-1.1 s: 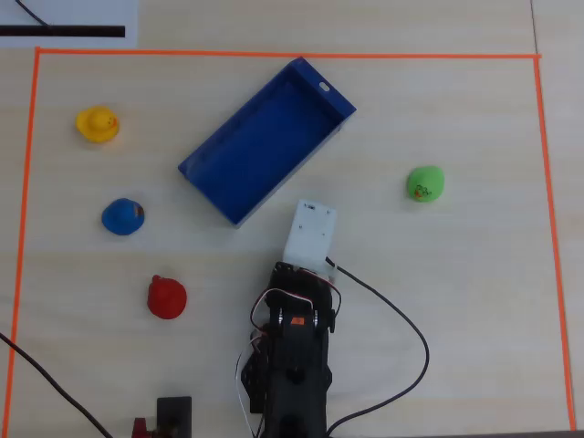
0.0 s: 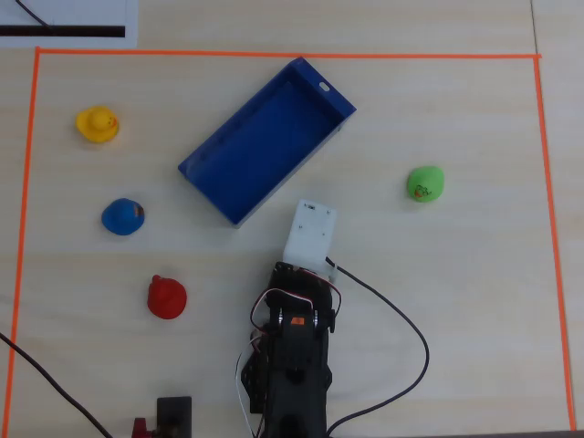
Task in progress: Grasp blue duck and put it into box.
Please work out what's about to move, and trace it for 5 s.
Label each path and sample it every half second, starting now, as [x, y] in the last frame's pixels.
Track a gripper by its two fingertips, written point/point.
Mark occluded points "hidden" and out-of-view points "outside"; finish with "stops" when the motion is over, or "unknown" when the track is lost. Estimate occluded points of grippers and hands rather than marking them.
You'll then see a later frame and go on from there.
blue rubber duck: [123, 216] [123, 216] [123, 216] [123, 216] [123, 216] hidden hidden hidden hidden [169, 177] [221, 115]
gripper: [298, 271]/[294, 270] [299, 271]/[295, 270] [332, 267]/[330, 265] [338, 204]/[301, 173] [209, 180]/[129, 152] [115, 224]/[41, 226] [139, 221]/[74, 221] [148, 217]/[86, 215] [148, 215]/[118, 211] [157, 183]/[147, 180] [247, 148]/[237, 143]

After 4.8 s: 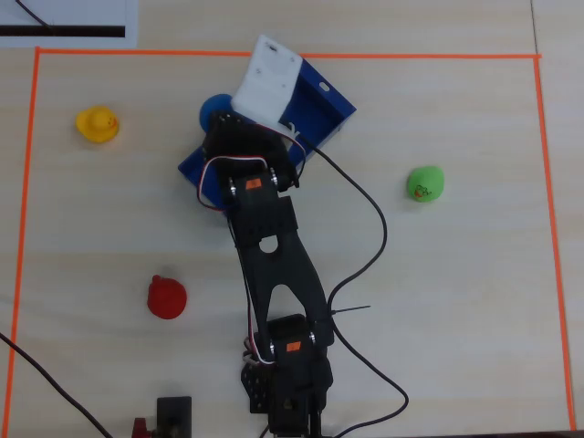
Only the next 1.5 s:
blue rubber duck: [221, 115] hidden [246, 173] [246, 173]
gripper: [235, 121]/[227, 117] [266, 147]/[220, 119] [285, 177]/[284, 177] [280, 257]/[280, 257]

